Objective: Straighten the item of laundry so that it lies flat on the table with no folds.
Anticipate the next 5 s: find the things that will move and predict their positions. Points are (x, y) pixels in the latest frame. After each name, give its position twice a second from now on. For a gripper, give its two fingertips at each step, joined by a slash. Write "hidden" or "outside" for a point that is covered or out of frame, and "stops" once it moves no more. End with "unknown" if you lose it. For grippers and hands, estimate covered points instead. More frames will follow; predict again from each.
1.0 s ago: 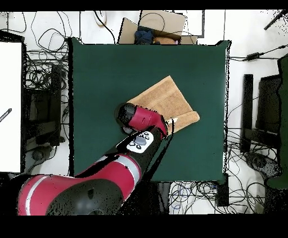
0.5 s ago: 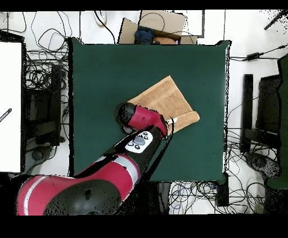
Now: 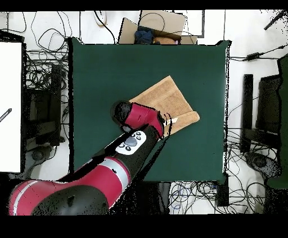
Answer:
tan towel: (157, 112) (157, 112) (157, 112) (157, 112) (157, 112) (157, 112) (157, 113) (158, 113) (158, 114) (158, 118) (160, 122)
gripper: (145, 128)/(151, 133) (146, 130)/(152, 135) (148, 133)/(154, 138) (149, 134)/(154, 138) (152, 136)/(152, 136) (152, 135)/(152, 135) (151, 131)/(151, 131) (151, 135)/(151, 135) (155, 140)/(155, 140) (161, 155)/(161, 155) (161, 158)/(161, 158)

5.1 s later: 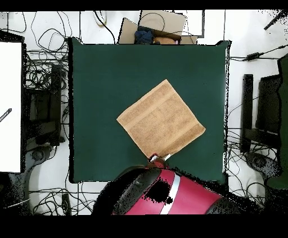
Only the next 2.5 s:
gripper: (161, 158)/(161, 158) (161, 162)/(161, 162) (161, 164)/(167, 169) (164, 169)/(170, 175) (164, 170)/(170, 176) (156, 155)/(164, 159)

